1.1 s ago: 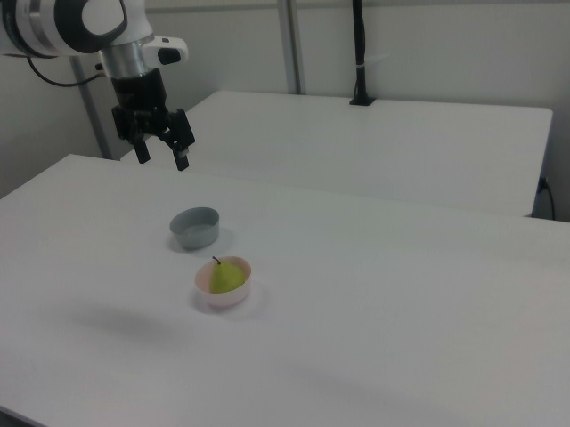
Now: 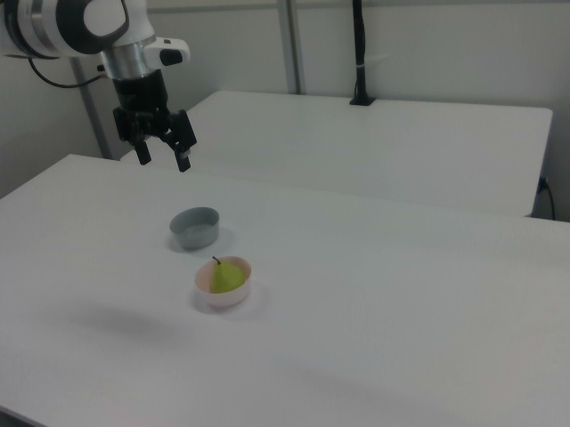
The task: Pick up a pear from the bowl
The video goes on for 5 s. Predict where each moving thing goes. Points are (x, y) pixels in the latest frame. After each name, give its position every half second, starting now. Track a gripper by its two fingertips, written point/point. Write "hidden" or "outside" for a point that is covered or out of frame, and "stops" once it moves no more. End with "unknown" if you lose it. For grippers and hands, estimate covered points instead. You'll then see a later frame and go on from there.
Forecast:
green pear: (226, 279) (226, 279) (226, 279) (226, 279) (226, 279) (226, 279) (226, 279) (226, 279) (225, 279) (229, 272) (237, 259)
gripper: (184, 170)/(149, 164) (205, 176)/(165, 173) (223, 204)/(181, 201) (237, 239)/(196, 237) (245, 267)/(205, 264) (247, 275)/(208, 273) (243, 278)/(207, 276) (245, 280)/(209, 278) (242, 281)/(212, 280) (242, 277)/(212, 276) (236, 245)/(205, 245)

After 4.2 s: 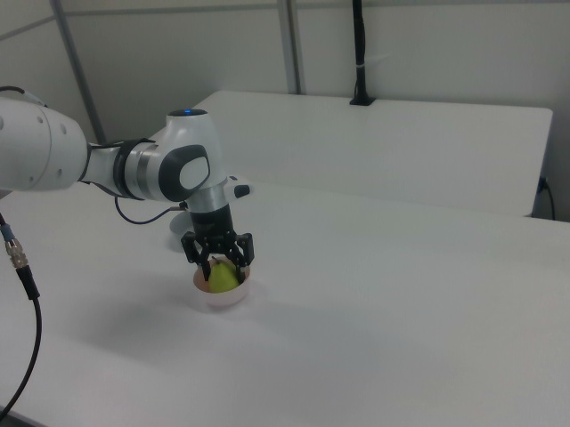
green pear: (224, 279) (232, 266) (240, 253) (251, 245) (274, 263) (297, 281) (315, 295) stops
gripper: (242, 281)/(212, 280) (240, 264)/(210, 263) (235, 238)/(204, 237) (277, 247)/(245, 245) (316, 263)/(282, 261) (329, 286)/(296, 285) (333, 294)/(300, 293) (338, 290)/(296, 289) (330, 258)/(289, 256) (251, 212)/(213, 211) (187, 183)/(151, 182)

